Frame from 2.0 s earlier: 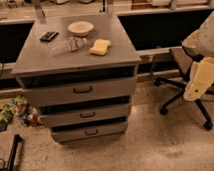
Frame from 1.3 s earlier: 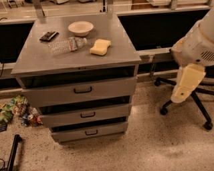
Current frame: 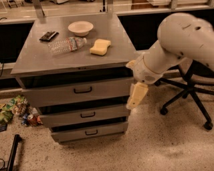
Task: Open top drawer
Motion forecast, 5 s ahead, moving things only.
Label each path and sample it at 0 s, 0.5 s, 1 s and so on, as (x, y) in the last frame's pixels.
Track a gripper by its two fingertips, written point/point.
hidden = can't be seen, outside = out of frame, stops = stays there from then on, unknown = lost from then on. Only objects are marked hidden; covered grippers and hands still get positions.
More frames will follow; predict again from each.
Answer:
robot gripper with yellow fingers: (126, 65)/(129, 108) (115, 64)/(117, 104) (107, 66)/(112, 105) (103, 70)/(110, 106) (102, 72)/(108, 108) (101, 75)/(107, 109) (102, 75)/(108, 108) (101, 74)/(107, 106) (100, 73)/(106, 104) (98, 77)/(101, 99) (97, 84)/(99, 97)

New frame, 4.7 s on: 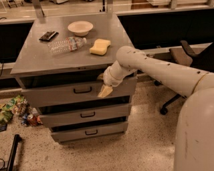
gray top drawer with black handle: (80, 86) (80, 91) (80, 93) (80, 93) (80, 94) (80, 94) (80, 96) (80, 100) (80, 103) stops
robot gripper with yellow fingers: (97, 78)/(100, 97) (97, 87)/(99, 98) (97, 90)/(99, 99) (96, 90)/(98, 102) (92, 91)/(96, 111) (91, 91)/(96, 118) (90, 95)/(94, 115) (92, 102)/(94, 108) (97, 97)/(99, 106) (101, 89)/(103, 103) (101, 91)/(102, 99)

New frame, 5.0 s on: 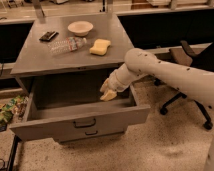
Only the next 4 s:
robot gripper with yellow fingers: (101, 91)/(102, 99) (97, 96)/(98, 101) (93, 101)/(95, 104) (90, 106)/(91, 108) (88, 112)/(90, 113) (88, 114)/(89, 116) (89, 107)/(91, 109) (93, 94)/(94, 96) (96, 78)/(97, 81)

